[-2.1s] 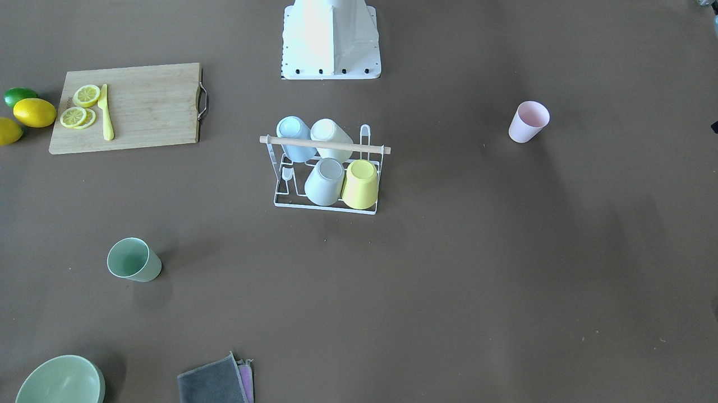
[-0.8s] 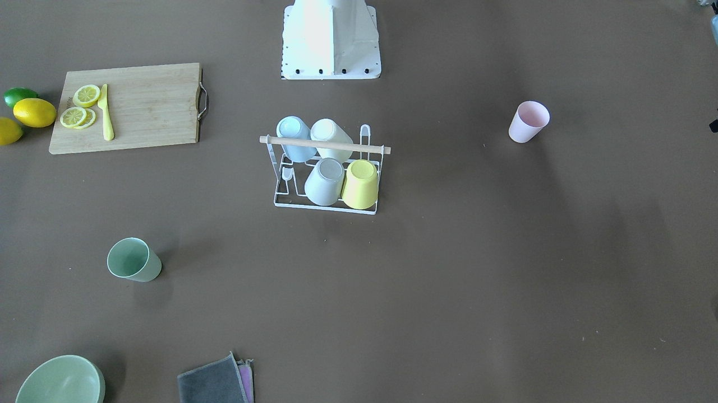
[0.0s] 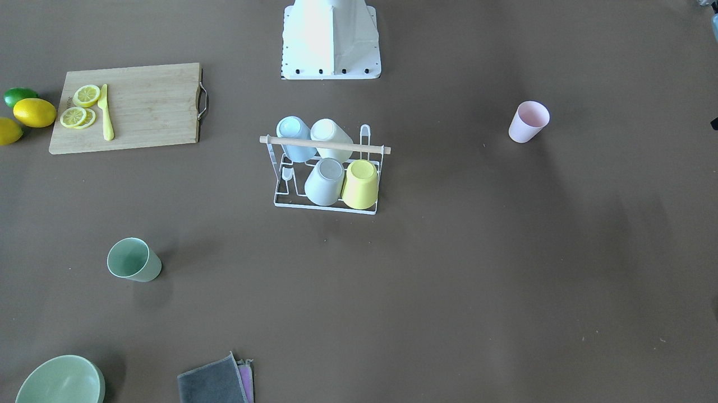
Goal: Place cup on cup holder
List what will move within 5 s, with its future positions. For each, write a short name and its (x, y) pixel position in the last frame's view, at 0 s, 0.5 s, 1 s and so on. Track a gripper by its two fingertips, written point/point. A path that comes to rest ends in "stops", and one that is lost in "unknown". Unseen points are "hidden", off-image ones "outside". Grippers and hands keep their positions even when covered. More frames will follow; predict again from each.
robot's left gripper: outside/(713, 127) outside/(714, 127) outside/(714, 126) outside/(715, 126) outside/(715, 126) outside outside outside/(695, 177) (664, 201)/(618, 198) (581, 189)/(540, 181) (572, 174)/(535, 159)
robot's right gripper: outside outside outside outside outside outside outside (39, 175)/outside (108, 182)/(56, 191) (118, 210)/(65, 225) (139, 259)/(84, 277)

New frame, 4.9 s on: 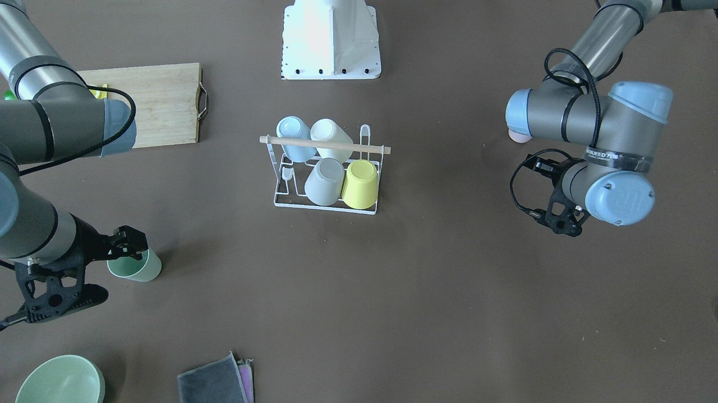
robot's left gripper: (572, 176)/(534, 162) (571, 169)/(534, 156) (556, 158)/(520, 145) (557, 152)/(521, 138) (555, 150)/(520, 135) (549, 147)/(514, 133) (543, 140)/(509, 126) (544, 135)/(511, 121) (545, 132)/(512, 118) (543, 128)/(515, 116) (545, 128)/(521, 117)
robot's right gripper: (138, 254)/(83, 272) (142, 275)/(90, 295) (155, 291)/(106, 311) (169, 288)/(123, 305) (181, 277)/(137, 294) (170, 272)/(128, 293) (165, 261)/(125, 284) (164, 249)/(124, 271) (159, 247)/(127, 265) (136, 253)/(104, 272) (139, 270)/(107, 292)

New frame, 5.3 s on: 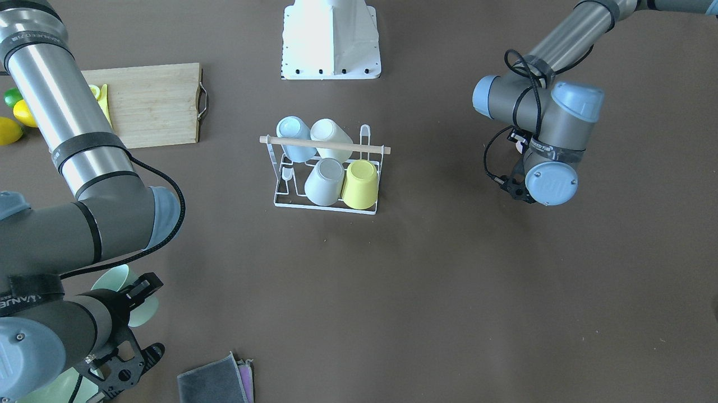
green cup: (126, 296) (142, 309) (159, 310) (177, 310) (204, 277) (233, 240) (254, 210) (265, 191) (276, 173) (280, 168) (282, 169)
pink cup: (527, 146) (507, 165) (493, 172) (479, 178) (461, 142) (442, 102) (423, 82) (403, 93) (383, 104) (375, 113) (375, 120)
robot's left gripper: (548, 141)/(524, 129) (521, 172)/(498, 155) (512, 182)/(489, 162) (492, 191)/(469, 169) (453, 146)/(429, 122) (466, 91)/(440, 66) (432, 100)/(404, 80) (404, 114)/(376, 95) (390, 119)/(362, 100) (390, 122)/(361, 103) (389, 132)/(360, 115)
robot's right gripper: (151, 286)/(119, 311) (161, 305)/(128, 333) (169, 322)/(135, 353) (203, 305)/(171, 336) (215, 282)/(184, 317) (250, 239)/(224, 275) (285, 191)/(268, 227) (303, 162)/(292, 197) (302, 147)/(294, 181) (297, 155)/(288, 190) (303, 158)/(293, 193)

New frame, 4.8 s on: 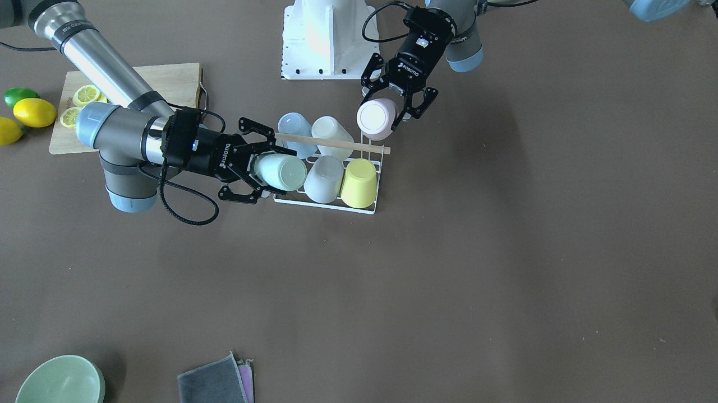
pink cup: (376, 118) (374, 123) (372, 129) (372, 135) (372, 142) stops
robot's left gripper: (391, 128)/(362, 110) (387, 135)/(358, 118) (386, 139)/(357, 122) (386, 142)/(358, 125) (393, 145)/(356, 124) (396, 140)/(359, 117) (436, 123)/(400, 98) (531, 158)/(491, 138) (650, 158)/(610, 155) outside/(695, 146) outside
robot's right gripper: (298, 158)/(289, 193) (306, 155)/(297, 190) (308, 151)/(300, 185) (302, 147)/(294, 181) (290, 147)/(277, 193) (257, 189)/(233, 239) (230, 259)/(188, 304) (187, 294)/(131, 323) (118, 282)/(61, 291) (66, 231)/(8, 232) outside

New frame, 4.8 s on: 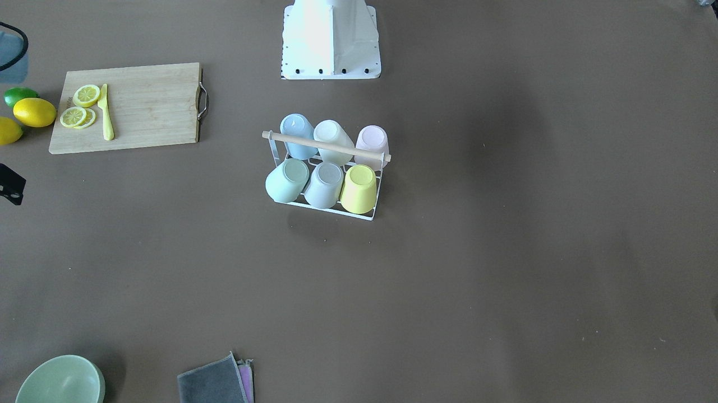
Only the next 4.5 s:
robot's right gripper: (17, 201)/outside outside outside outside stops

